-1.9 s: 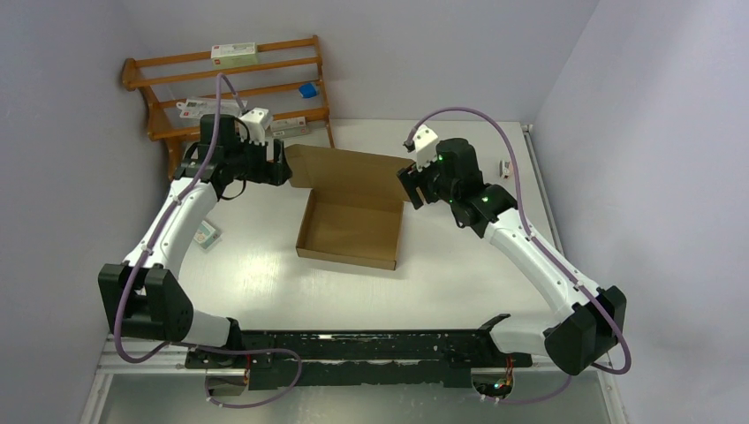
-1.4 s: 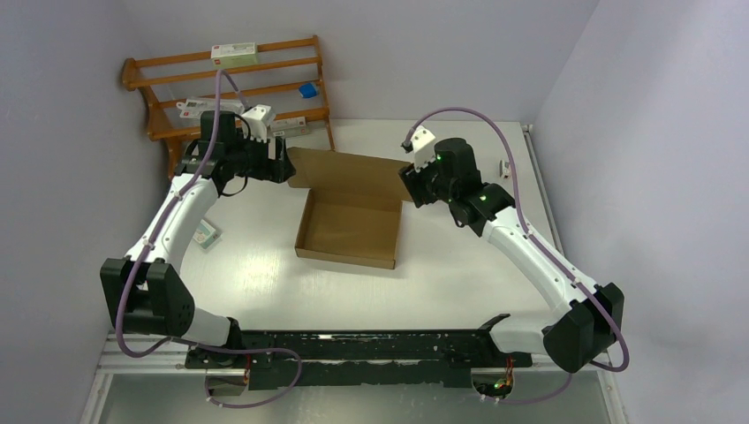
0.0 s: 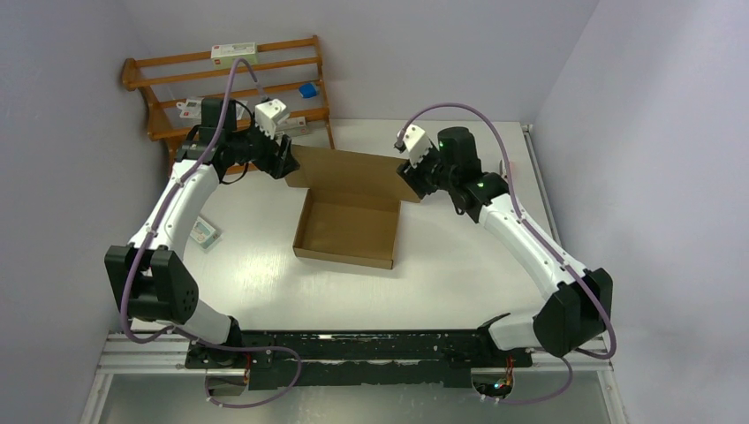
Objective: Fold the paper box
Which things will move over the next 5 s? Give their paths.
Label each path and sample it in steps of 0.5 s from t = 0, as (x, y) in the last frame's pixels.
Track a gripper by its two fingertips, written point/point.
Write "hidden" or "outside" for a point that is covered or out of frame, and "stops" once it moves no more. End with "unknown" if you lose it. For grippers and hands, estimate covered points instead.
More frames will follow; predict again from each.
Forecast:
brown cardboard box: (349, 207) (351, 205) (353, 203) (356, 204) (350, 206) (350, 208) (351, 211) (353, 215) (352, 221) stops
robot's left gripper: (282, 151)/(300, 166) (293, 159)/(298, 164) (297, 163)/(298, 164) (302, 167)/(304, 168) (301, 169)/(303, 169) (304, 170)/(305, 170) (305, 176)/(306, 176) (304, 186)/(306, 185) (299, 220)/(306, 220) (282, 232)/(306, 231) (258, 209)/(289, 207)
robot's right gripper: (407, 179)/(419, 164) (411, 176)/(414, 172) (412, 174)/(412, 174) (411, 173)/(411, 173) (405, 176)/(405, 176) (405, 177)/(405, 177) (405, 181)/(405, 181) (406, 189)/(407, 189) (396, 216)/(408, 218) (394, 219)/(422, 220) (396, 204)/(429, 206)

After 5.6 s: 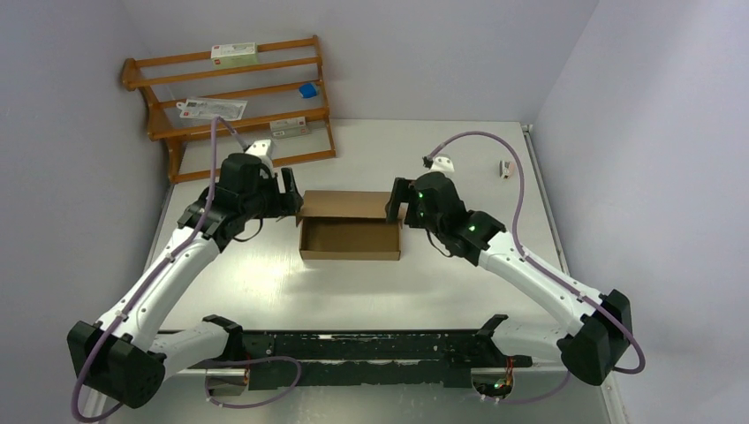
robot's left gripper: (274, 201)/(302, 200) (284, 235)/(306, 234) (291, 248)/(308, 246) (291, 246)/(308, 244) (274, 218)/(302, 216) (251, 209)/(284, 209) (241, 209)/(275, 207) (242, 207)/(275, 206) (242, 192)/(276, 191) (234, 182)/(270, 185) (250, 192)/(283, 197)
robot's right gripper: (388, 206)/(421, 208) (390, 233)/(421, 234) (393, 250)/(414, 250) (394, 245)/(415, 244) (374, 258)/(397, 241) (351, 288)/(360, 256) (350, 279)/(353, 254) (354, 257)/(354, 257) (347, 238)/(347, 238) (363, 220)/(364, 220) (358, 198)/(359, 198)

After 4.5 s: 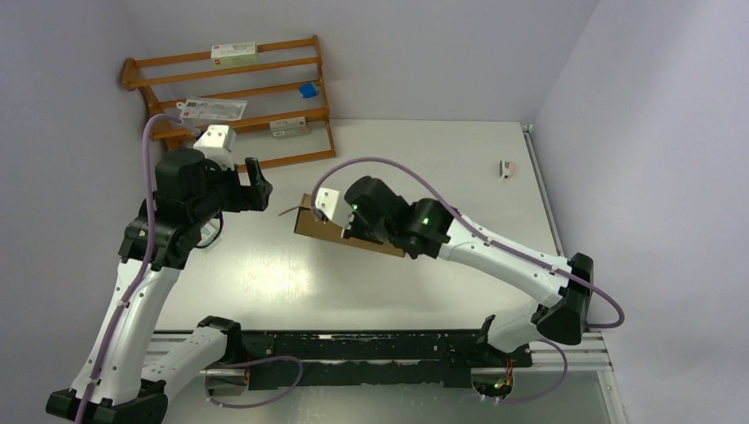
brown cardboard box: (351, 227) (352, 217) (352, 207) stops
robot's left gripper: (235, 183)/(270, 185) (251, 192)/(284, 198) (260, 197)/(291, 202) (267, 174)/(298, 179) (274, 162)/(302, 168) (284, 155)/(305, 162) (293, 160)/(303, 164) (302, 168)/(303, 168) (304, 176)/(305, 176) stops
robot's right gripper: (364, 220)/(364, 220) (358, 198)/(358, 197) (357, 205)/(363, 181) (371, 195)/(393, 166) (403, 195)/(429, 179) (412, 188)/(423, 183) (414, 186)/(417, 185) stops

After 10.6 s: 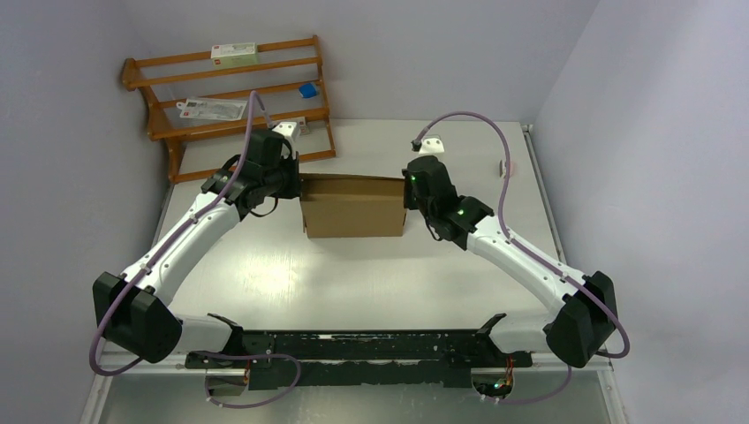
brown cardboard box: (353, 205) (353, 207) (351, 211) (350, 212) (350, 212) (350, 212) (349, 216) (346, 224) stops
robot's left gripper: (302, 186)/(303, 186) (303, 190)/(303, 190) (296, 199)/(306, 199) (277, 190)/(304, 189) (278, 177)/(296, 171) (295, 189)/(302, 187) (291, 199)/(298, 196) (282, 219)/(298, 215) (263, 202)/(289, 198) (266, 224)/(289, 209) (287, 244)/(302, 227)
robot's right gripper: (407, 188)/(408, 188) (407, 186)/(407, 186) (404, 191)/(408, 190) (399, 187)/(415, 188) (406, 169)/(418, 174) (401, 181)/(408, 184) (399, 187)/(406, 189) (397, 188)/(405, 191) (388, 187)/(417, 194) (383, 191)/(409, 202) (378, 193)/(400, 205)

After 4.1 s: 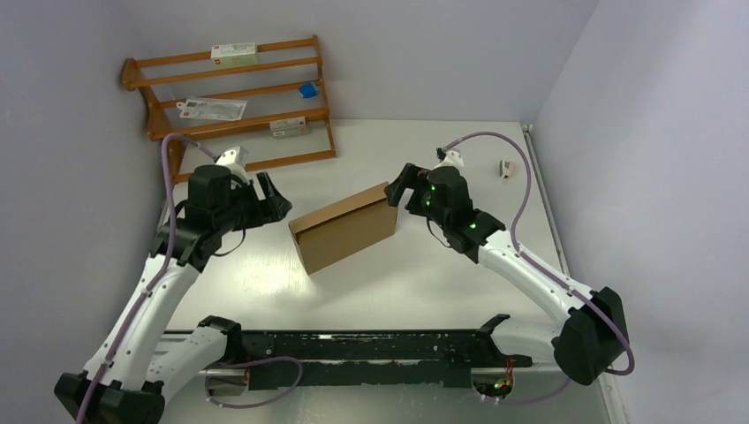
brown cardboard box: (344, 227) (344, 227) (346, 227) (350, 223) (356, 217) stops
robot's left gripper: (264, 209)/(290, 203) (272, 228)/(292, 211) (291, 243)/(304, 227) (298, 237)/(305, 227) (296, 208)/(307, 201) (281, 196)/(302, 185) (295, 222)/(312, 209) (308, 227)/(317, 217) (308, 222)/(316, 215) (306, 213)/(313, 209) (303, 209)/(309, 206)
robot's right gripper: (387, 188)/(416, 195) (382, 192)/(407, 204) (377, 194)/(398, 206) (373, 194)/(388, 204) (377, 195)/(397, 206) (398, 183)/(426, 192) (403, 179)/(424, 186) (399, 188)/(410, 193) (402, 189)/(411, 193) stops

